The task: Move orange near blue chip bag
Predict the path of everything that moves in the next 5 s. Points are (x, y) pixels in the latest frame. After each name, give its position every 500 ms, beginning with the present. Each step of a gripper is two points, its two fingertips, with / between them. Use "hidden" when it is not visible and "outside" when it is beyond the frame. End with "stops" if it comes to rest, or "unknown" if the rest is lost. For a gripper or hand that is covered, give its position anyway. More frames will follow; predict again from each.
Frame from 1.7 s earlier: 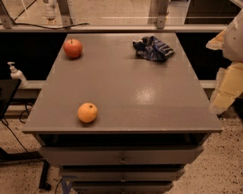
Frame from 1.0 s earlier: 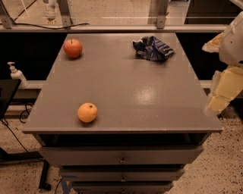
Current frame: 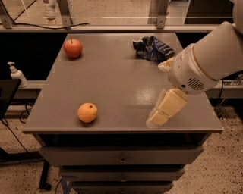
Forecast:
orange: (87, 113) (87, 113) (87, 113) (87, 113) (87, 113) (87, 113) (87, 113) (87, 113) (88, 112) (93, 109) (106, 105)
robot gripper: (150, 125)/(159, 67) (140, 125)/(153, 69) (130, 125)/(147, 71) (108, 120)/(132, 70) (87, 115)/(117, 67) (78, 121)/(107, 74) (69, 127)/(98, 80) (69, 130)/(95, 86) (72, 123)/(90, 94) (80, 116)/(90, 99) (92, 111)/(101, 95)

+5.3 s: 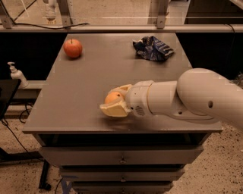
orange: (114, 101) (124, 87) (134, 73) (147, 59) (166, 48) (173, 45) (171, 50) (166, 57) (165, 60) (166, 62) (167, 63)
robot gripper: (101, 107)/(109, 92) (111, 93)/(118, 78) (121, 79)/(127, 65) (134, 66)/(140, 51) (153, 53)/(161, 39) (160, 50)/(168, 38) (160, 53)/(167, 42) (155, 59)/(163, 50) (154, 62)/(162, 53) (155, 64)/(164, 55) (156, 66)/(165, 57)

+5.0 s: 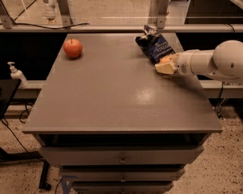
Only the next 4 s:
orange: (167, 63) (167, 63) (168, 63) (174, 67) (175, 66) (176, 68) (175, 67) (177, 68) (177, 67)
robot gripper: (156, 66)/(165, 57) (156, 66)/(165, 57) (156, 66)/(167, 56) (150, 76)/(180, 50) (149, 75)/(180, 50) (151, 68)/(180, 40) (156, 63)/(187, 33) (169, 63)/(201, 30) (192, 65)/(224, 29)

